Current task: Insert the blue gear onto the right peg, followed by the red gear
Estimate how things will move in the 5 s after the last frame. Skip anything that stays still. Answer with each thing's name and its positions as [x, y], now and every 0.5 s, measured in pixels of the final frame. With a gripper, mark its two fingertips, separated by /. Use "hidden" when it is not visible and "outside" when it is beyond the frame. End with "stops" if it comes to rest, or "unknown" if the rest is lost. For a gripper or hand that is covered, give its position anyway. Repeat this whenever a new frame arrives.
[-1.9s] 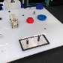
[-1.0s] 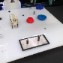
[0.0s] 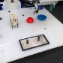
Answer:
blue gear: [42, 17] [42, 17] [42, 17] [43, 17] [44, 17] [45, 16] [46, 14] [46, 14] [46, 17] [45, 21] [44, 29]
gripper: [38, 11]/[51, 10] [37, 17]/[48, 15] [38, 19]/[49, 17] [38, 18]/[49, 17] [41, 18]/[48, 17] [42, 17]/[49, 16] [42, 15]/[51, 14] [42, 15]/[51, 14] [41, 18]/[52, 16] [39, 22]/[51, 20] [37, 31]/[49, 30]

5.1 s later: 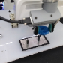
blue gear: [43, 30] [42, 34] [41, 35] [41, 37] [40, 39] [39, 40] [39, 40] stops
gripper: [37, 33]/[49, 31] [35, 38]/[47, 36] [35, 38]/[46, 36] [34, 38]/[46, 37] [33, 43]/[44, 41] [34, 43]/[45, 41] [33, 36]/[50, 33] [33, 26]/[49, 24] [29, 20]/[44, 17] [26, 18]/[40, 16] [24, 20]/[37, 18]

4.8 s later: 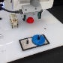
red gear: [30, 20] [30, 20] [30, 20] [31, 19] [31, 18] [32, 18] [35, 17] [38, 20] [42, 24] [44, 29] [44, 31]
gripper: [25, 19]/[38, 17] [23, 21]/[36, 19] [24, 21]/[36, 19] [25, 21]/[34, 20] [28, 19]/[33, 18] [28, 18]/[34, 17] [30, 17]/[37, 17] [34, 20]/[41, 19] [37, 25]/[45, 24] [40, 31]/[47, 30] [39, 37]/[47, 35]

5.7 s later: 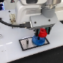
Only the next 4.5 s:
red gear: [43, 33] [41, 34] [41, 34] [40, 34] [40, 35] [40, 35] [40, 35] [39, 37] [39, 38] [39, 38]
gripper: [38, 34]/[46, 33] [36, 35]/[43, 34] [36, 35]/[44, 33] [35, 35]/[43, 34] [35, 36]/[43, 35] [34, 36]/[42, 35] [34, 36]/[42, 35] [34, 38]/[42, 37] [34, 39]/[42, 37] [31, 37]/[47, 35]

